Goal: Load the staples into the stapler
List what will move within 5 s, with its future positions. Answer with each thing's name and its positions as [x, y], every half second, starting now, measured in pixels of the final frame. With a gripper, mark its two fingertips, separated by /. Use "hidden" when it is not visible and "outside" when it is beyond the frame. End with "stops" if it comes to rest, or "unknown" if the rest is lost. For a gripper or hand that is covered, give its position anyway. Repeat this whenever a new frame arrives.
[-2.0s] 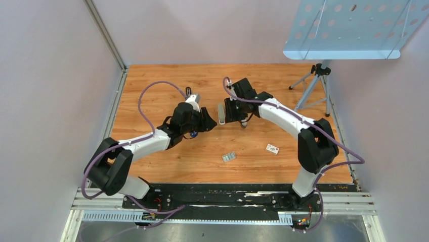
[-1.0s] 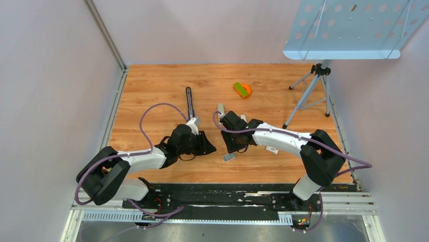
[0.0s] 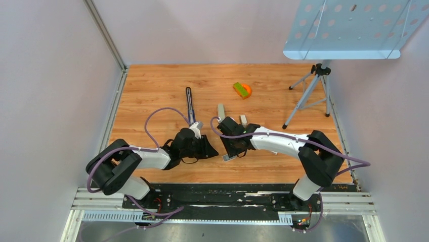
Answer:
robot's left gripper: [215, 154]/[218, 153] [216, 154]/[219, 154] [216, 155]/[219, 154] [217, 155]/[220, 155] [218, 156]/[220, 155] [218, 156]/[221, 155] [215, 153]/[218, 153] [208, 146]/[211, 146] [211, 156]/[212, 156] [190, 128]/[194, 127] [180, 126]/[183, 124]
robot's right gripper: [229, 155]/[234, 153] [229, 155]/[234, 153] [230, 155]/[234, 153] [229, 155]/[233, 153] [229, 156]/[233, 154] [229, 156]/[232, 154] [229, 154]/[230, 153] [231, 149]/[233, 148] [233, 150]/[234, 150] [230, 151]/[232, 150] [209, 131]/[211, 131]

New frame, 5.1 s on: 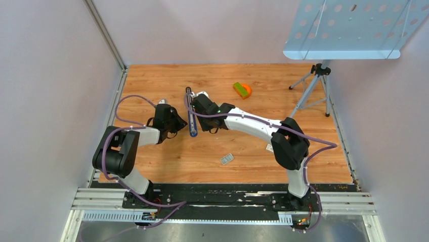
robot's right gripper: [204, 127]/[206, 126] [195, 121]/[197, 120] stops

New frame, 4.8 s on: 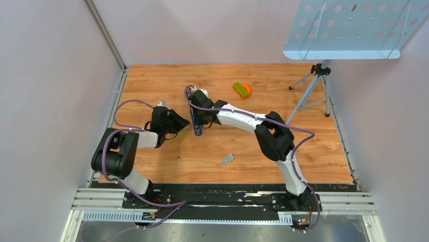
robot's left gripper: [187, 123]/[189, 121] [187, 123]/[189, 121] [187, 123]/[189, 121] [187, 123]/[189, 121] [187, 123]/[189, 121] [187, 123]/[189, 121] [187, 123]/[189, 121] [186, 122]/[189, 120] [174, 96]/[179, 91] [178, 91]/[183, 86] [174, 98]/[178, 92]
robot's right gripper: [196, 123]/[197, 123] [195, 123]/[197, 123] [196, 123]/[197, 123] [196, 123]/[198, 123] [197, 123]/[198, 123] [197, 124]/[199, 123] [197, 124]/[200, 124] [197, 125]/[201, 124] [197, 120]/[202, 119] [190, 114]/[198, 111] [188, 109]/[197, 104]

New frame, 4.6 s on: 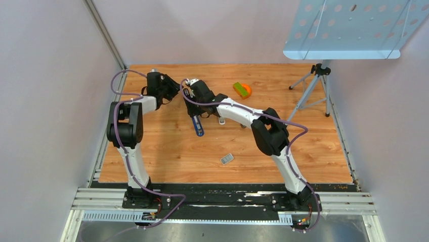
robot's left gripper: [177, 92]/[182, 86] [172, 101]/[176, 96] [173, 103]/[178, 96] [174, 105]/[180, 96] [176, 109]/[181, 99] [178, 107]/[181, 100] [178, 105]/[179, 102] [179, 102]/[182, 100] [179, 106]/[182, 105] stops
robot's right gripper: [189, 113]/[196, 110] [188, 109]/[196, 104] [190, 109]/[193, 107] [189, 113]/[192, 111] [188, 113]/[191, 110] [185, 114]/[187, 112] [184, 117]/[189, 113] [194, 116]/[199, 113] [207, 124]/[212, 122] [210, 129]/[214, 127] [206, 119]/[212, 116]

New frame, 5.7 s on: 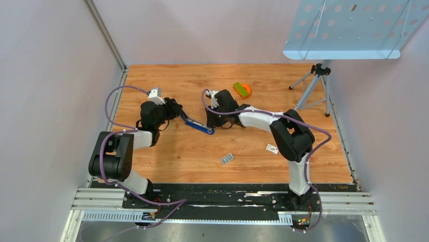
blue stapler: [195, 121] [196, 121] [197, 123] [199, 123] [200, 124] [200, 125] stops
robot's left gripper: [176, 106]/[182, 105] [178, 105]/[184, 105] [183, 108]/[191, 108] [185, 109]/[194, 109] [187, 111]/[196, 111] [188, 112]/[198, 113] [190, 113]/[201, 114] [191, 114]/[202, 115] [194, 115]/[203, 117] [196, 115]/[204, 121] [198, 112]/[207, 121]

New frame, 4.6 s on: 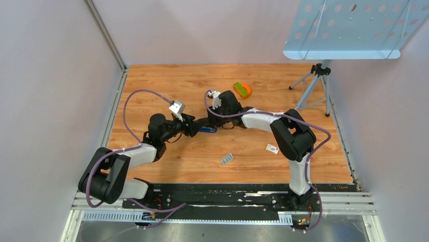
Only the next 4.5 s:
robot's left gripper: [196, 118]/[204, 123] [198, 112]/[207, 120] [194, 116]/[203, 120] [194, 119]/[202, 117] [194, 123]/[202, 120] [194, 123]/[201, 121] [196, 122]/[202, 120] [192, 117]/[202, 115] [180, 103]/[196, 109] [174, 119]/[190, 126]
robot's right gripper: [207, 125]/[210, 123] [209, 126]/[213, 123] [212, 128]/[217, 125] [213, 129]/[218, 126] [213, 128]/[218, 125] [209, 132]/[213, 130] [207, 136]/[211, 135] [211, 135]/[218, 132] [241, 121]/[259, 113] [257, 129]/[277, 125]

